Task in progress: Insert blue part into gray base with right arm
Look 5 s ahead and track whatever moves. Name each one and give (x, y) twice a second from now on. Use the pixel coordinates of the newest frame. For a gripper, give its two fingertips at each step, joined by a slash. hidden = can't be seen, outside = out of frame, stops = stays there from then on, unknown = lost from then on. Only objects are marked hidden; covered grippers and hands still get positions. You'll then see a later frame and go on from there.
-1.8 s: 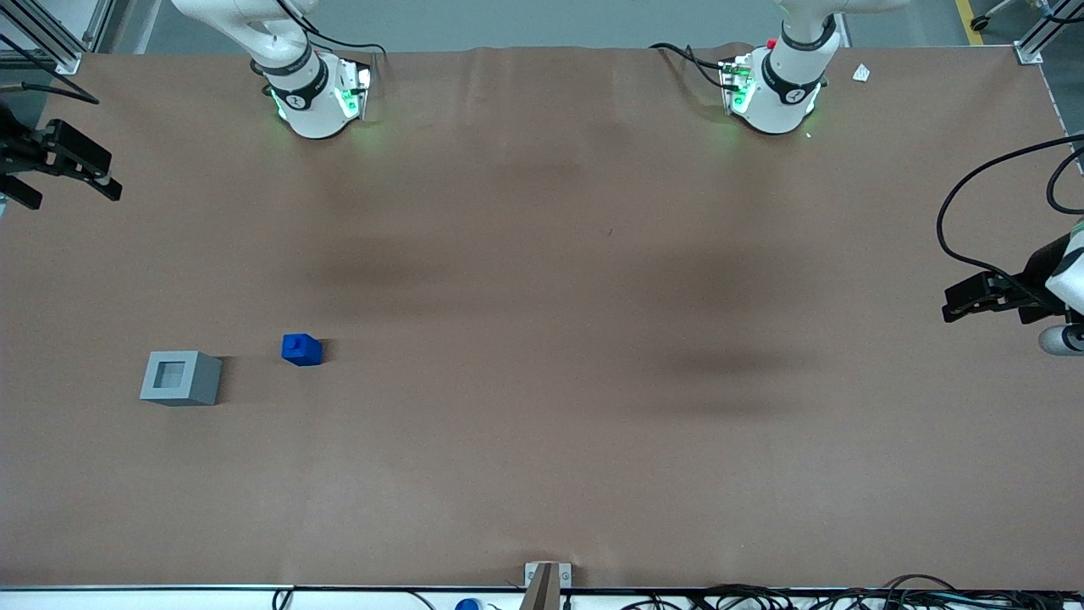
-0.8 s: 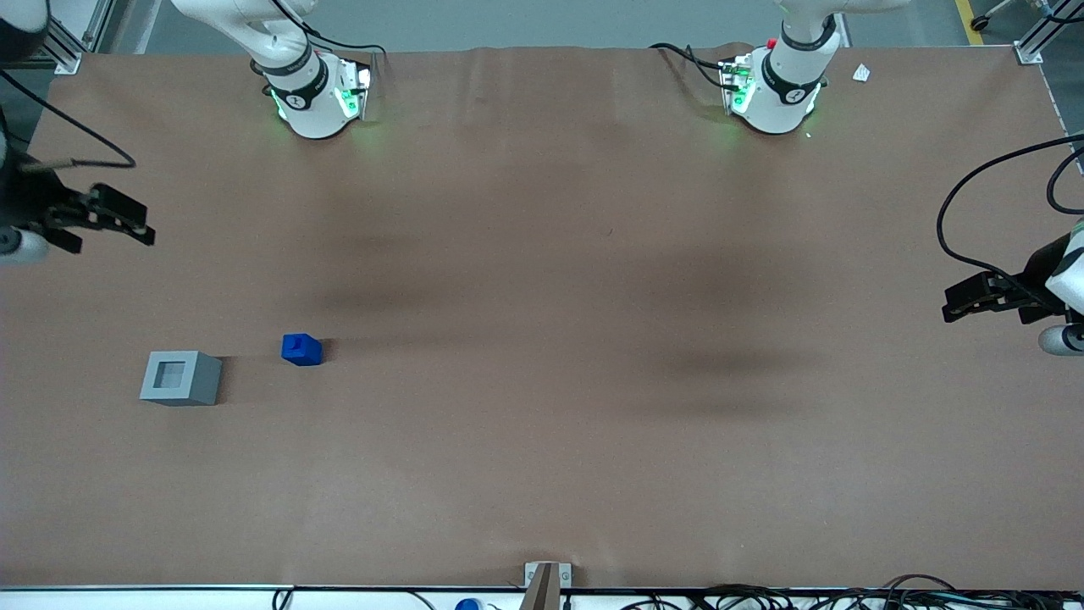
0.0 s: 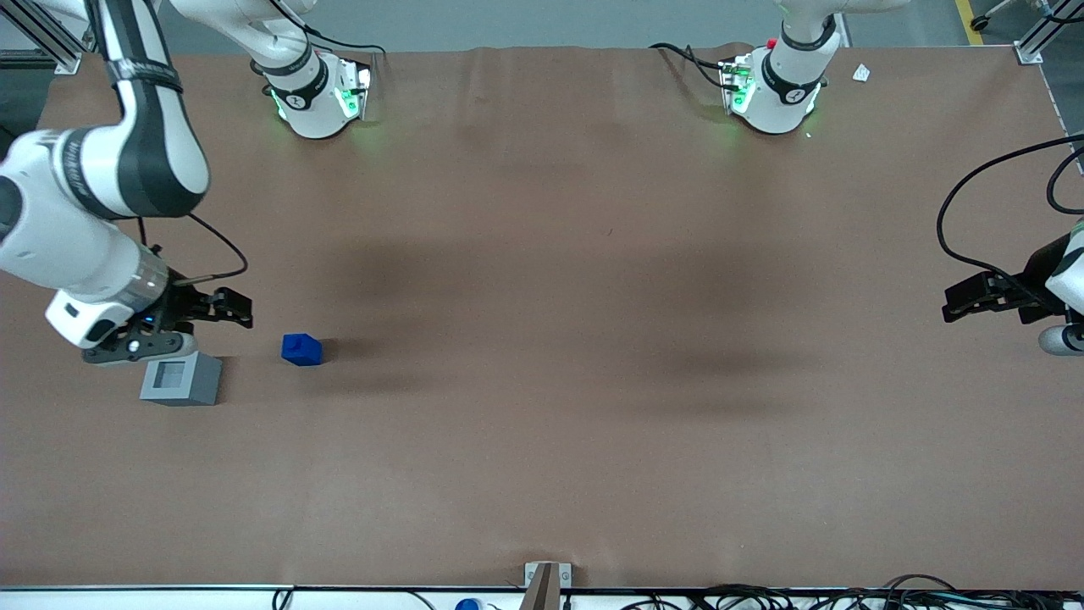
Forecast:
blue part: (301, 349) (301, 349) (301, 349) (301, 349) (301, 349) (301, 349) (294, 352) (217, 351) (164, 350) (144, 355) (141, 361)
gripper: (194, 331)/(249, 323) (238, 349)/(285, 342) (259, 354)/(300, 348) (269, 353)/(308, 348) (275, 352)/(310, 348) (283, 352)/(306, 348) (276, 354)/(300, 351) (174, 353)/(200, 353) (133, 351)/(160, 352) (114, 355)/(141, 356) (115, 364)/(142, 366)

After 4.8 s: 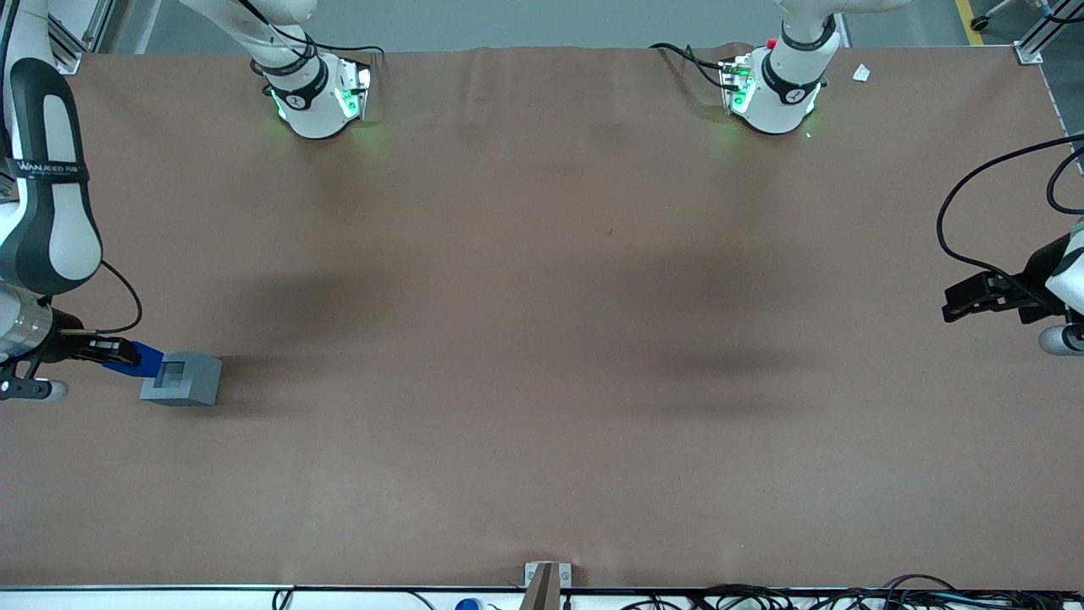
blue part: (139, 359) (144, 363) (149, 366) (154, 369) (160, 368) stops
gripper: (111, 360)/(138, 361) (119, 366)/(146, 367) (124, 369)/(150, 370) (128, 369)/(154, 370) stops

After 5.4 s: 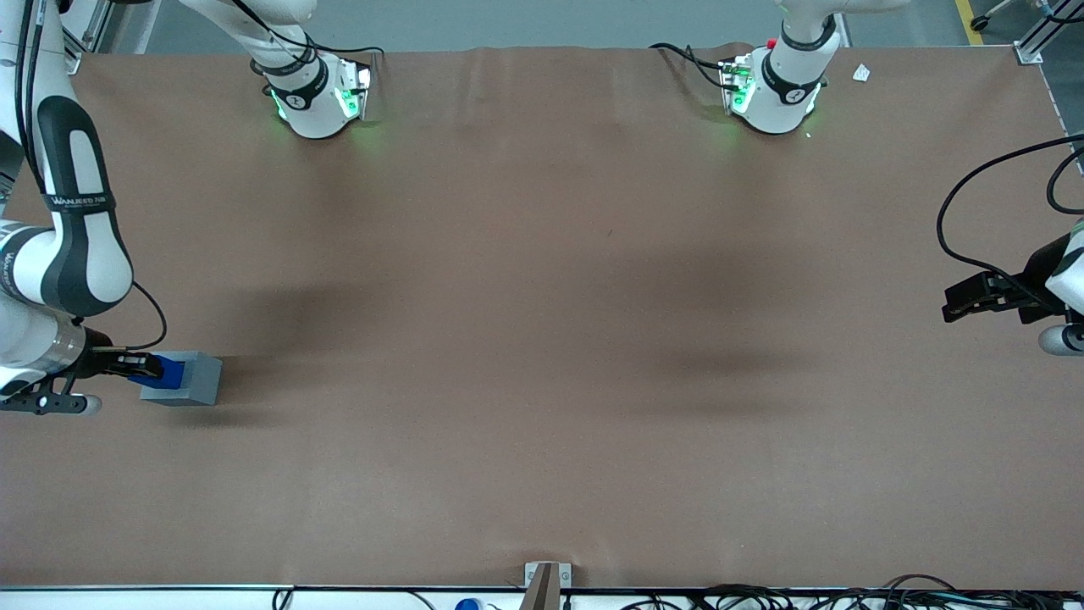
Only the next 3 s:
gripper: (134, 373)/(160, 374) (137, 368)/(163, 369) (144, 364)/(169, 365) (125, 366)/(172, 368) (73, 349)/(128, 349) (58, 286)/(125, 285) (95, 228)/(163, 223)

